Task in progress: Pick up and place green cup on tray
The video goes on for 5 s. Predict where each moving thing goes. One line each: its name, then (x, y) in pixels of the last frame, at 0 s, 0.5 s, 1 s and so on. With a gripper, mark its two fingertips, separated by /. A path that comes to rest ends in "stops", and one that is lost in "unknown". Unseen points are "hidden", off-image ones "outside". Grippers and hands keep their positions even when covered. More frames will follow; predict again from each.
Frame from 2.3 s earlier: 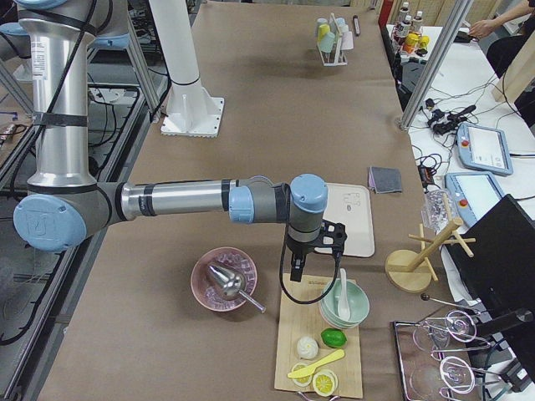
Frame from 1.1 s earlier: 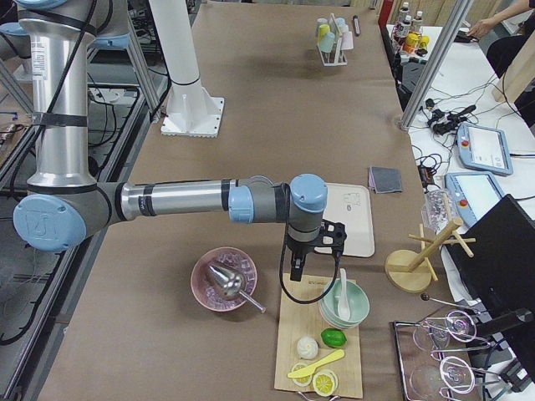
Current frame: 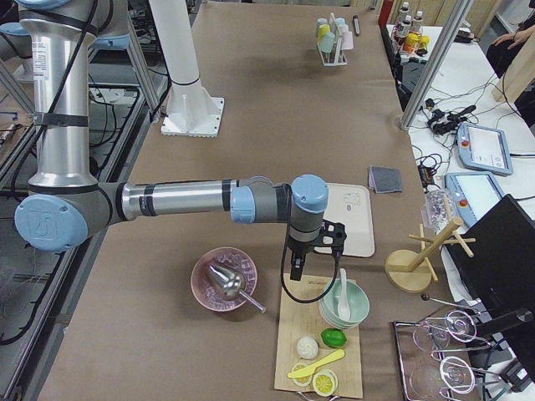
robot's left gripper: outside (320, 4)/(317, 11) (317, 17)/(310, 25) (322, 23)/(308, 33) (321, 30)/(306, 37) (321, 39)/(309, 39) (318, 43)/(307, 39) (316, 48)/(306, 43) (320, 54)/(312, 47) (323, 50)/(316, 43) (325, 48)/(317, 41)
robot's right gripper: (300, 249)/(296, 277) (302, 241)/(299, 268) (313, 233)/(315, 260) (319, 238)/(324, 264) (320, 240)/(326, 265) (323, 244)/(330, 267) (330, 241)/(337, 262) (328, 241)/(335, 262) (327, 246)/(332, 263) (327, 249)/(331, 262) (327, 250)/(331, 262)

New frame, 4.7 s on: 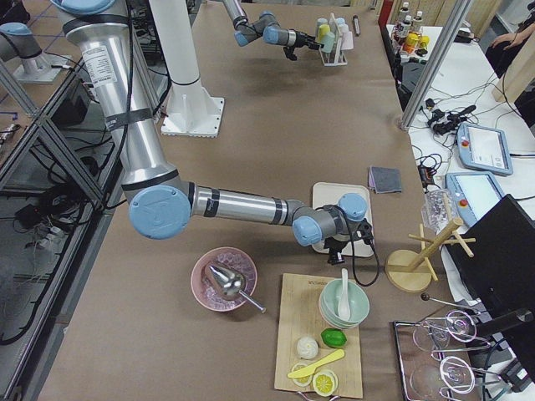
pale green cup: (327, 42) (327, 42) (327, 42) (327, 42) (327, 41) (328, 41) (329, 41) (330, 41) (331, 38) (330, 29) (329, 20)
cream rectangular tray: (343, 219) (343, 219) (343, 219) (338, 213) (337, 197) (340, 173) (343, 140) (334, 119) (325, 106) (318, 110) (311, 113)
robot's left gripper: (324, 48)/(316, 41) (325, 48)/(317, 42) (326, 50)/(319, 43) (330, 50)/(323, 43) (332, 51)/(324, 44) (332, 52)/(325, 44) (333, 52)/(326, 45) (335, 53)/(328, 47) (338, 52)/(332, 46) (336, 45)/(330, 39) (333, 34)/(328, 28)
robot's right gripper: (327, 249)/(331, 262) (327, 251)/(331, 261) (328, 253)/(330, 259) (334, 249)/(334, 250) (340, 232)/(340, 234) (337, 206)/(337, 207) (340, 171)/(340, 172) (326, 140)/(326, 141) (310, 131)/(310, 133) (301, 134)/(301, 135) (297, 137)/(297, 138)

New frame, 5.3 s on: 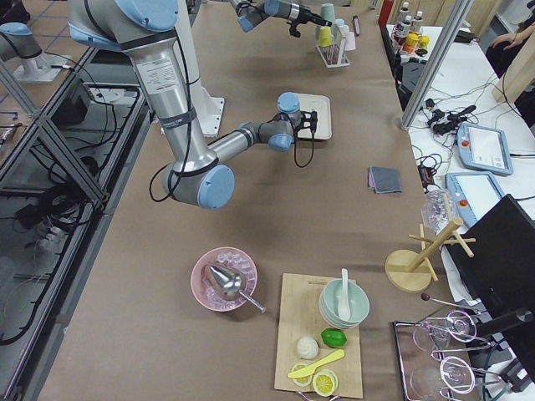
pale green cup: (328, 13) (323, 25) (318, 36) (313, 50) (309, 65) (304, 80) (299, 93) (304, 97) (309, 102) (313, 105) (313, 107)
robot's left gripper: (332, 26)/(327, 23) (330, 30)/(323, 33) (326, 36)/(318, 47) (322, 52)/(314, 63) (319, 68)/(311, 76) (314, 82)/(306, 88) (308, 95)/(301, 101) (312, 100)/(304, 106) (319, 102)/(312, 109) (322, 106)/(316, 114) (323, 106)/(316, 115)
robot's right gripper: (296, 138)/(296, 139) (296, 140)/(296, 141) (296, 142)/(296, 143) (295, 143)/(295, 144) (296, 135)/(296, 147) (302, 133)/(301, 152) (304, 133)/(300, 153) (306, 152)/(306, 174) (298, 182)/(306, 203) (291, 214)/(301, 238) (285, 228)/(292, 255)

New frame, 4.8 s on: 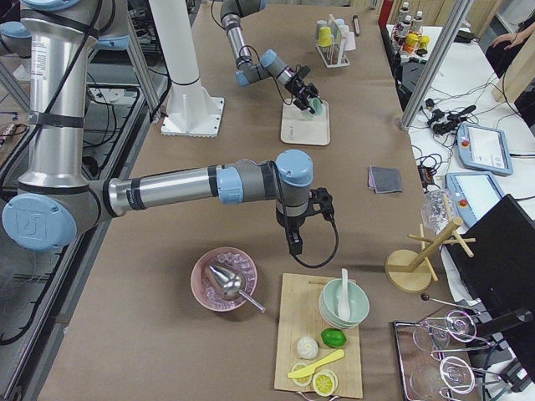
robot's left gripper: (322, 107)/(316, 115) (323, 106)/(316, 115) (323, 106)/(316, 115) (322, 106)/(315, 115) (322, 106)/(315, 116) (322, 106)/(314, 116) (322, 106)/(314, 116) (322, 105)/(314, 116) (322, 105)/(314, 116) (323, 101)/(313, 112) (335, 70)/(326, 80)
robot's right gripper: (286, 226)/(294, 252) (284, 231)/(290, 258) (283, 235)/(288, 262) stops

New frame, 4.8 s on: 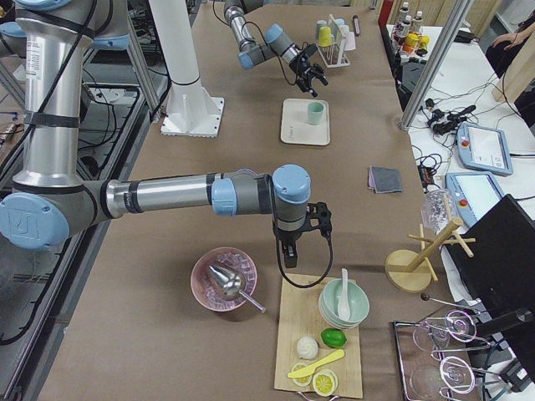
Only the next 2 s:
robot's left gripper: (328, 86)/(319, 97) (344, 42)/(336, 49) outside outside outside

